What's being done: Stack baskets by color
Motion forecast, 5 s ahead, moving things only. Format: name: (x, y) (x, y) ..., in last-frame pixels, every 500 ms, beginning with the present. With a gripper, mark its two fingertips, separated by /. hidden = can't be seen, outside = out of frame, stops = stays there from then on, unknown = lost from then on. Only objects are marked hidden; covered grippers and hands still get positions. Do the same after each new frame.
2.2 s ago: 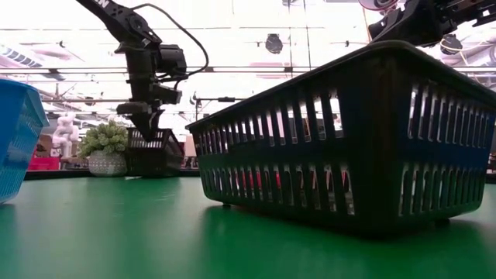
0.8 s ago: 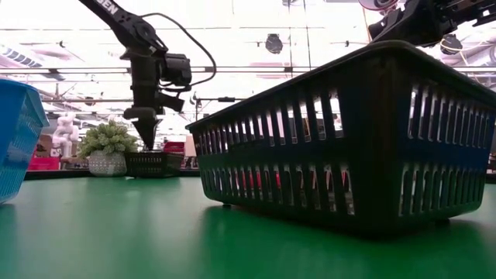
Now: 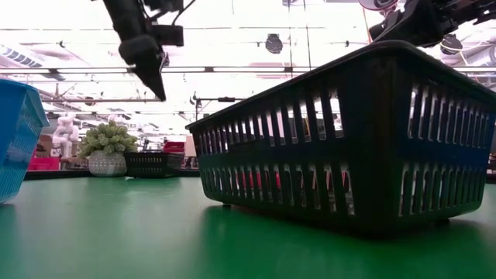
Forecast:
red slotted basket: (329, 170) (329, 170) (329, 170) (329, 170) (329, 170) (329, 170) (327, 149) (322, 96) (291, 51) (267, 74) (272, 94)
robot's left gripper: (166, 101)/(165, 101) (185, 60)/(185, 60) (184, 56)/(184, 56) (184, 56)/(185, 55) (184, 55)/(184, 55) (184, 54)/(184, 54) (183, 51)/(183, 51) (183, 51)/(183, 51) (182, 52)/(182, 51) (181, 53)/(181, 52) (174, 58)/(175, 58)
robot's right gripper: (365, 50)/(365, 50) (336, 82)/(336, 82) (325, 120)/(324, 120) (339, 154)/(335, 152) (340, 160)/(334, 156) (337, 161)/(336, 161) (329, 140)/(329, 139) (309, 68)/(310, 68) (280, 30)/(280, 30) (251, 55)/(252, 55) (256, 73)/(256, 73)

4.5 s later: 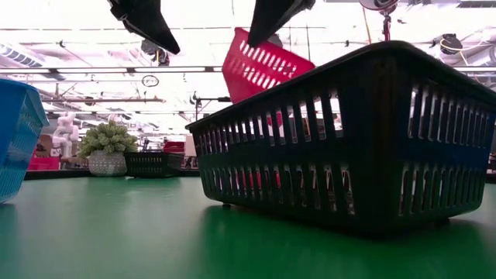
red slotted basket: (267, 74) (272, 94) (280, 113) (279, 120) (278, 128) (273, 133) (273, 133) (273, 133) (273, 132) (272, 123) (272, 115)
robot's left gripper: (181, 53)/(181, 52) (174, 58)/(175, 58) (174, 58)/(175, 58) (174, 58)/(175, 57) (174, 58)/(175, 57) (173, 57)/(173, 56) (233, 50)/(232, 45) (264, 102)/(260, 105) (265, 117)/(263, 117) (265, 93)/(265, 93) (272, 89)/(272, 89)
robot's right gripper: (251, 55)/(252, 55) (256, 73)/(256, 73) (263, 97)/(263, 97) (259, 102)/(260, 101) (258, 105)/(261, 102) (254, 90)/(257, 87) (335, 50)/(329, 51) (378, 40)/(371, 47) (380, 31)/(372, 39) stops

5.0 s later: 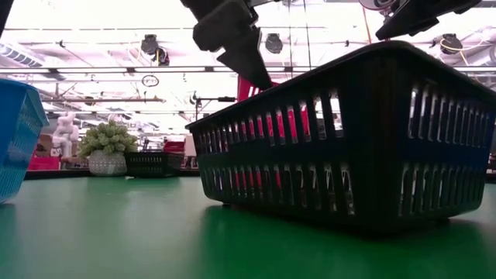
red slotted basket: (272, 115) (270, 125) (268, 134) (264, 142) (261, 149) (258, 155) stops
robot's left gripper: (272, 89)/(272, 89) (275, 101)/(275, 102) (261, 113)/(261, 114) (260, 113)/(259, 114) (253, 107)/(252, 114) (236, 135)/(236, 140) (222, 77)/(221, 77) (92, 24)/(76, 13) outside outside outside
robot's right gripper: (381, 31)/(372, 40) (382, 31)/(374, 40) (384, 39)/(375, 47) (384, 39)/(375, 47) (383, 36)/(374, 44) (379, 41)/(371, 50) (366, 51)/(360, 58) (348, 52)/(338, 64) (367, 30)/(353, 48) (359, 18)/(346, 37) (352, 2)/(340, 23)

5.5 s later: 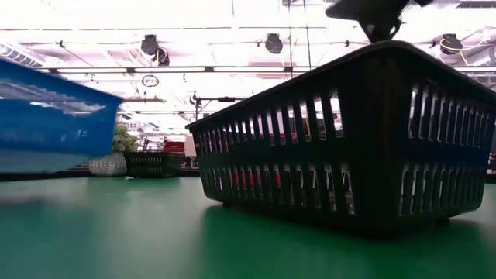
blue slotted basket: (51, 121) (134, 91) (173, 77) (193, 71) (196, 71) (201, 65) (218, 48) (322, 27) hidden hidden hidden
robot's left gripper: outside (83, 92)/(83, 92) (150, 79)/(149, 80) (167, 78)/(166, 79) (172, 67)/(171, 68) (183, 49)/(182, 49) (202, 11)/(197, 15) outside outside outside outside
robot's right gripper: outside/(323, 18) outside (200, 33)/(208, 35) (196, 42)/(203, 40) (204, 60)/(208, 56) (207, 62)/(209, 61) (226, 48)/(226, 48) outside outside outside outside

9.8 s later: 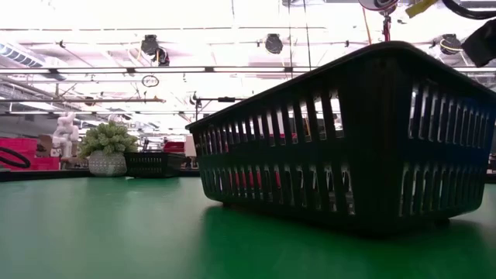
black slotted basket: (349, 144) (349, 144) (349, 144) (349, 144) (349, 144) (335, 149) (253, 84) (207, 30) (184, 35) (174, 82) (166, 122)
robot's left gripper: outside outside outside outside (382, 67)/outside (397, 101)/(447, 76) (271, 56)/(272, 52) outside (168, 26)/(168, 26) (163, 96)/(162, 97) (155, 117)/(155, 118)
robot's right gripper: outside outside (406, 87)/(406, 87) (394, 81)/(394, 81) (403, 73)/(403, 73) (409, 65)/(409, 65) (420, 59)/(420, 59) (403, 45)/(403, 45) (374, 55)/(374, 55) (375, 48)/(375, 48) (378, 39)/(378, 39)

